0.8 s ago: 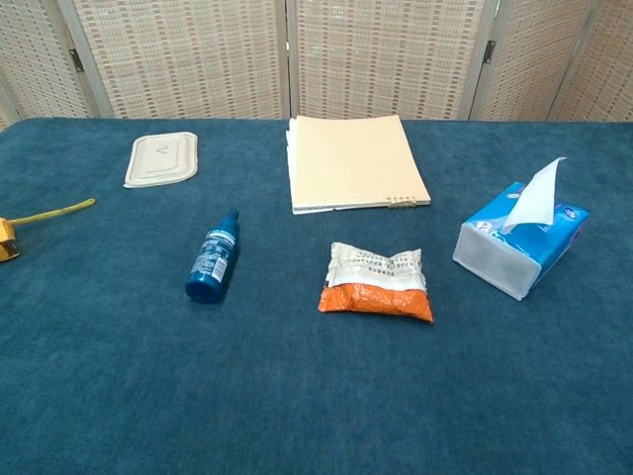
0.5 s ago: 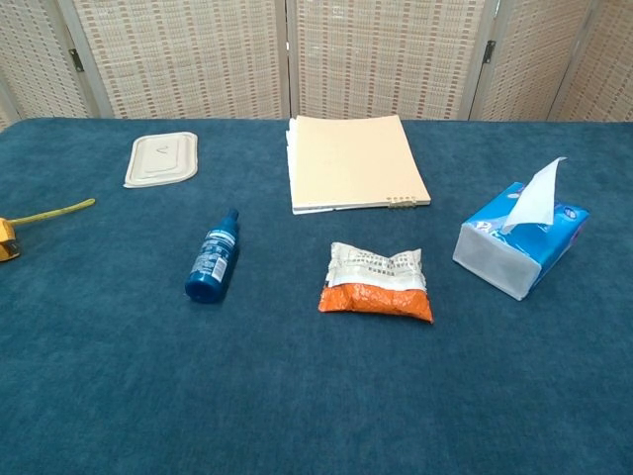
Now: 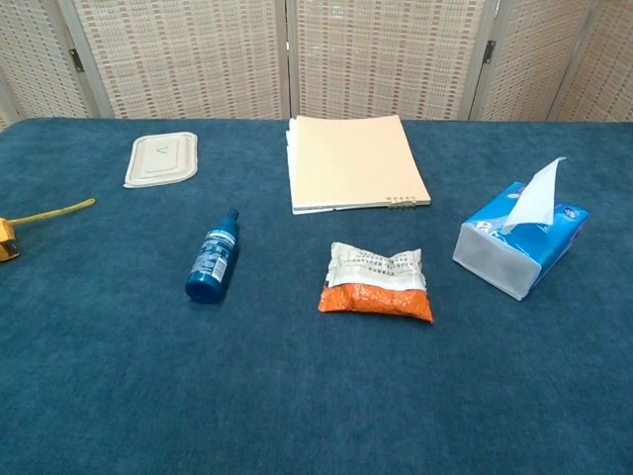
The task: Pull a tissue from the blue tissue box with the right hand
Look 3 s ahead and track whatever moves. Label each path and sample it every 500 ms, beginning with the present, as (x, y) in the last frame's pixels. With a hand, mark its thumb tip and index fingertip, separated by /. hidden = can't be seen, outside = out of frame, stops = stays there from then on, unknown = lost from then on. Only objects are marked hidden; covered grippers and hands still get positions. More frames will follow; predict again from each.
white tissue: (534, 201) (534, 201) (534, 201) (533, 203) (533, 208) (533, 181) (556, 139)
five-fingered robot hand: outside (629, 158)/(616, 119) (543, 180)/(528, 142) (533, 213)/(518, 178) (542, 198)/(540, 191) (557, 143)/(551, 138) outside

